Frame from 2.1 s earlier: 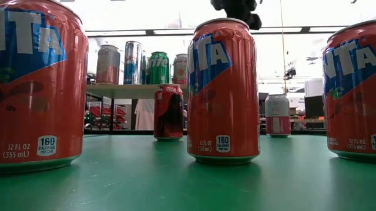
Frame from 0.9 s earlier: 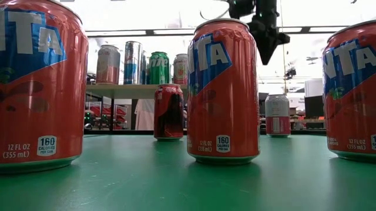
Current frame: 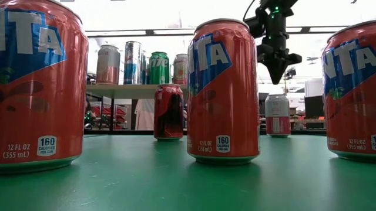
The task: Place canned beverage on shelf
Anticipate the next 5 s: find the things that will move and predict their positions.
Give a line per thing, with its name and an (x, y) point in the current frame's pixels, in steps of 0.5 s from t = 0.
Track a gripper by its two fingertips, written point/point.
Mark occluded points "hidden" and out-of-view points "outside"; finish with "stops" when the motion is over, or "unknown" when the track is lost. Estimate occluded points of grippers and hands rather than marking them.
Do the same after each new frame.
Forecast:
white and pink can: (277, 115) (277, 115) (277, 115) (277, 115) (277, 115) (276, 112) (266, 86) (236, 28) (195, 1) (171, 7) (168, 7)
robot's left gripper: outside outside outside outside outside outside outside outside outside outside (157, 11)/(164, 18)
robot's right gripper: (274, 84)/(275, 84) (275, 85)/(282, 85) (268, 87)/(278, 86) (266, 88)/(279, 89) (270, 102)/(284, 102) (272, 107)/(284, 107) (264, 78)/(276, 80) (240, 8)/(247, 22) outside outside/(184, 10) outside/(175, 12)

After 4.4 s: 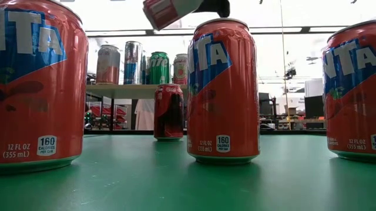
white and pink can: (172, 6) (168, 7) (165, 7) (162, 8) (157, 1) hidden hidden hidden hidden hidden (184, 1)
robot's left gripper: outside (157, 9)/(163, 15) (159, 17)/(165, 25) (161, 11)/(166, 16) outside outside outside outside outside outside outside
robot's right gripper: outside/(186, 8) outside/(176, 13) outside/(175, 12) outside/(175, 5) outside outside outside outside outside outside outside

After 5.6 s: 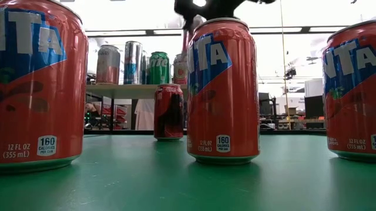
white and pink can: (194, 36) (185, 54) (187, 61) stops
robot's left gripper: outside outside outside outside outside outside outside outside outside (175, 22)/(181, 24) (177, 42)/(180, 43)
robot's right gripper: (184, 28)/(199, 35) (173, 41)/(191, 45) (175, 51)/(193, 54) (177, 56)/(195, 58) (176, 56)/(198, 60) (172, 44)/(195, 46) (168, 18)/(190, 19) outside (188, 4)/(198, 8) (199, 23)/(207, 26) (208, 50)/(208, 50)

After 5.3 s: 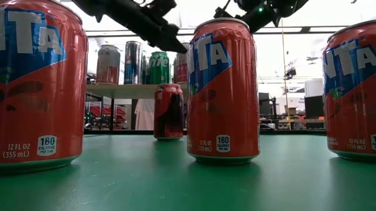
robot's left gripper: (184, 50)/(184, 50) (182, 57)/(182, 57) (182, 57)/(182, 57) (173, 57)/(173, 57) (172, 59)/(172, 59) (170, 57)/(170, 57) (168, 53)/(168, 53) (174, 48)/(174, 48) (175, 58)/(175, 58) (173, 61)/(173, 61) (170, 60)/(170, 60)
robot's right gripper: (203, 56)/(203, 56) (198, 58)/(198, 58) (196, 57)/(196, 57) (198, 54)/(198, 54) (193, 54)/(193, 54) (195, 52)/(195, 52) (199, 48)/(199, 48) (199, 49)/(199, 49) (194, 50)/(194, 50) (194, 48)/(194, 48) (197, 43)/(197, 43)

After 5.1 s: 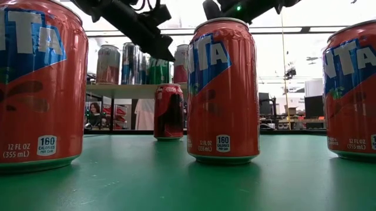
robot's left gripper: (173, 59)/(173, 59) (180, 57)/(180, 57) (179, 58)/(179, 58) (177, 59)/(177, 59) (171, 59)/(171, 59) (171, 59)/(171, 59) (171, 59)/(171, 59) (171, 57)/(171, 57) (165, 23)/(165, 23) outside outside
robot's right gripper: (198, 40)/(198, 40) (199, 43)/(199, 43) (199, 53)/(199, 53) (195, 52)/(195, 52) (193, 53)/(193, 53) (194, 57)/(194, 57) (192, 55)/(192, 55) (197, 44)/(197, 44) (196, 15)/(196, 15) (180, 4)/(180, 4) (161, 10)/(161, 10)

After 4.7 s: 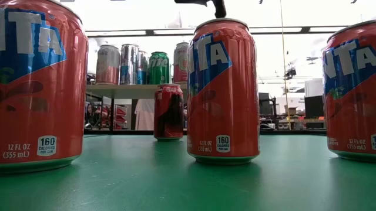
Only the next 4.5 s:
robot's left gripper: outside outside outside outside outside outside (129, 8)/(129, 8) (128, 36)/(128, 36) (124, 49)/(124, 49) (126, 49)/(126, 49)
robot's right gripper: outside (163, 20)/(163, 20) (184, 27)/(184, 27) (142, 19)/(142, 19) (133, 32)/(133, 32) (152, 24)/(152, 24) outside (208, 8)/(208, 8) stops

